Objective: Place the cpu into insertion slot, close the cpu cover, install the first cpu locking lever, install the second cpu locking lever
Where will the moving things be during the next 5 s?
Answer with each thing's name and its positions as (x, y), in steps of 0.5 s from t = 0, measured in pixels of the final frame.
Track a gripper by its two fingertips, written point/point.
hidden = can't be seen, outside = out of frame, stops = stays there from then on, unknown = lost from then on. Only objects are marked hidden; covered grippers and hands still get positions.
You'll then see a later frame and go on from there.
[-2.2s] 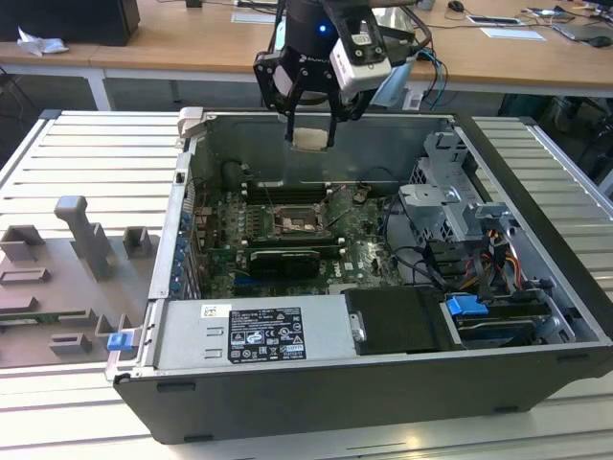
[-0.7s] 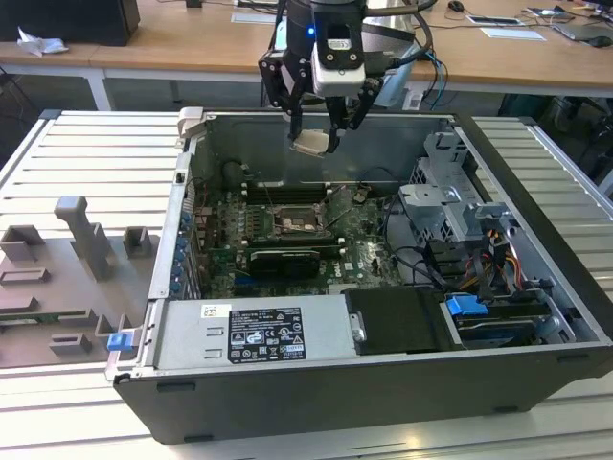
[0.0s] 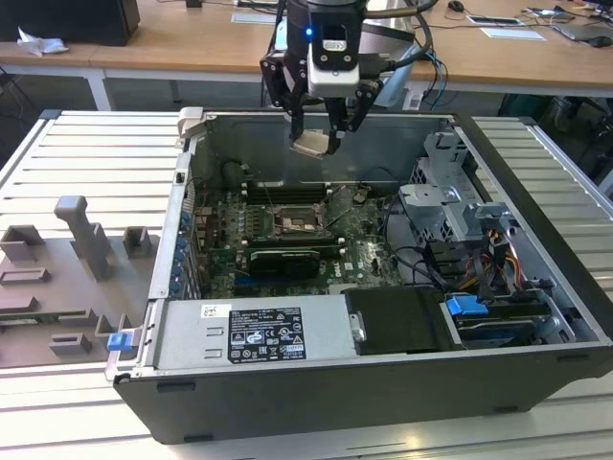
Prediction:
silver CPU chip: (311, 144) (312, 144) (312, 145) (312, 146) (312, 146) (313, 148) (313, 149) (313, 153) (313, 157) (313, 162) (312, 171)
gripper: (330, 153)/(299, 142) (330, 154)/(300, 142) (330, 155)/(301, 142) (331, 156)/(302, 143) (331, 156)/(302, 143) (331, 158)/(303, 143) (330, 161)/(305, 145) (330, 165)/(307, 148) (329, 170)/(309, 151) (328, 174)/(310, 155) (327, 183)/(310, 164)

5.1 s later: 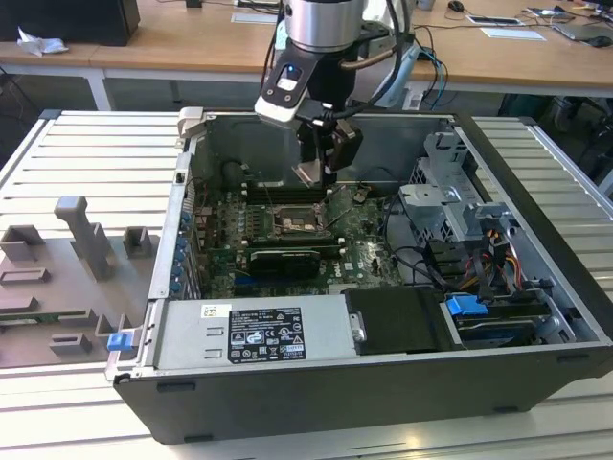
silver CPU chip: (312, 172) (312, 178) (311, 184) (312, 191) (311, 196) (308, 198) (305, 200) (305, 201) stops
gripper: (326, 184)/(310, 165) (325, 191)/(310, 171) (323, 199)/(311, 178) (321, 205)/(313, 184) (318, 210)/(314, 189) (312, 212)/(308, 191) (311, 214)/(307, 193) (311, 216)/(307, 194) stops

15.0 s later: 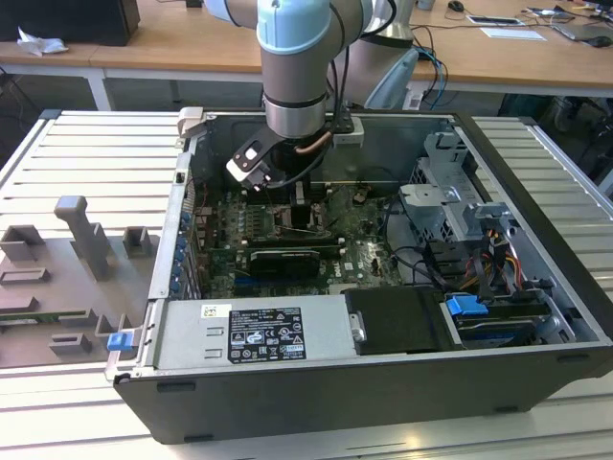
gripper: (300, 232)/(298, 213) (300, 234)/(298, 211) (300, 233)/(298, 210) (300, 232)/(298, 209) (300, 228)/(298, 209) (300, 225)/(298, 212) (299, 218)/(299, 217) (299, 217)/(299, 217) (299, 217)/(299, 216) stops

